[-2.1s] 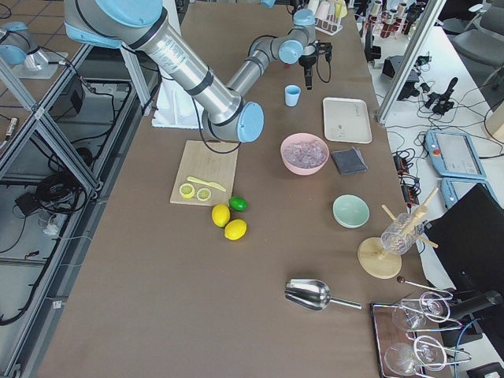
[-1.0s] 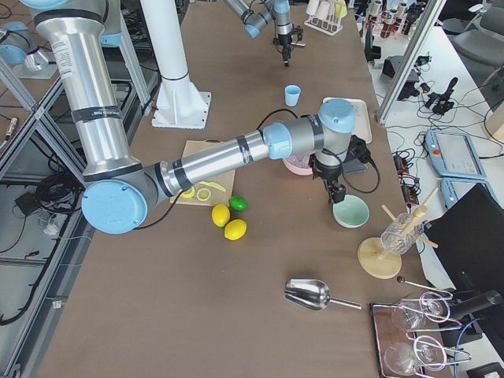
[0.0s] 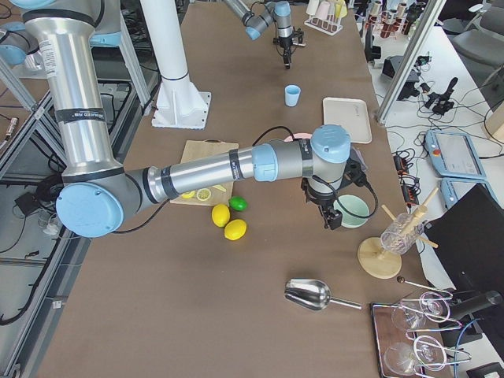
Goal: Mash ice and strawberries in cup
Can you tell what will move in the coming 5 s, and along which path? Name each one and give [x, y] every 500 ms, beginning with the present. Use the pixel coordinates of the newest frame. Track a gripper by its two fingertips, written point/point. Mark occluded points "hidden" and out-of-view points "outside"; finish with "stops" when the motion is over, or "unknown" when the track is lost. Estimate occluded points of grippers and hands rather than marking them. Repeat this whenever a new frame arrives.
robot's left gripper: [289, 64]/[287, 68] [288, 64]/[287, 68] [289, 65]/[288, 67] [297, 65]/[296, 67] [302, 68]/[301, 70] [297, 79]/[296, 81] [297, 83]/[296, 86] [295, 86]/[295, 89] [296, 80]/[295, 86] [300, 55]/[303, 60] [303, 31]/[306, 38]
robot's right gripper: [311, 202]/[328, 225] [308, 202]/[325, 225] [307, 202]/[324, 225] [306, 202]/[323, 226] [299, 210]/[315, 234] [293, 217]/[308, 241] [291, 217]/[306, 241] [291, 218]/[306, 242] [290, 218]/[305, 242] [292, 216]/[307, 240] [294, 213]/[309, 237]

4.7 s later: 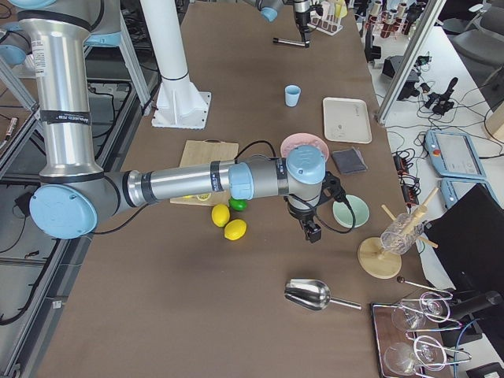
steel muddler with black tip: [289, 42] [289, 42] [289, 42] [289, 42] [289, 41] [290, 41] [291, 40] [295, 42] [302, 45] [309, 48] [309, 54]
robot's left gripper: [303, 44]/[306, 49] [302, 31]/[305, 38] [297, 35]/[298, 41] [294, 38]/[294, 44] [293, 40]/[292, 46] [292, 44]/[291, 46] [295, 41]/[294, 43] [313, 29]/[312, 31] [327, 11]/[327, 12] [324, 30]/[324, 30] [313, 53]/[313, 54]
robot's right gripper: [293, 213]/[309, 237] [293, 212]/[309, 236] [293, 203]/[308, 227] [293, 202]/[307, 227] [293, 202]/[307, 227] [293, 201]/[308, 225] [292, 201]/[307, 225] [294, 201]/[309, 225] [297, 206]/[312, 230] stops

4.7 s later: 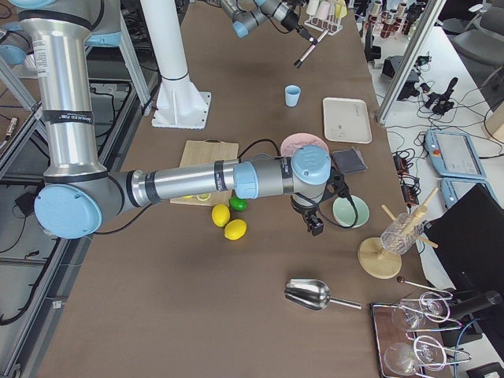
steel muddler with black tip: [311, 49] [308, 57] [306, 66] [303, 74] [304, 75] [304, 77] [304, 76] [307, 65] [313, 40] [298, 31] [289, 33]
robot's left gripper: [319, 40]/[319, 40] [312, 58]/[312, 58] [310, 65]/[310, 66] [308, 68]/[308, 69] [316, 55]/[316, 56] [313, 65]/[313, 66] [309, 73]/[309, 74] [316, 60]/[316, 60] [323, 35]/[324, 35] [300, 27]/[300, 28] [288, 35]/[288, 36]
robot's right gripper: [296, 205]/[311, 229] [296, 204]/[311, 228] [295, 202]/[310, 226] [293, 201]/[308, 225] [293, 202]/[308, 226] [293, 202]/[308, 226] [293, 201]/[308, 226] [292, 202]/[307, 226] [292, 201]/[307, 225] [292, 197]/[307, 221] [289, 194]/[305, 217]

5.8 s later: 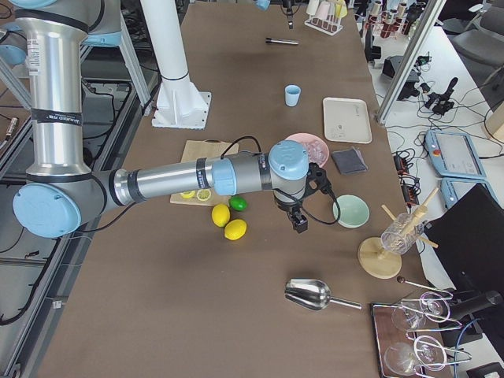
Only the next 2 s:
robot's left gripper: [290, 23]/[290, 27] outside/[296, 0] outside outside outside
robot's right gripper: [281, 203]/[296, 227] [277, 208]/[291, 232] [275, 212]/[288, 237] [275, 217]/[288, 241] [274, 226]/[287, 251]

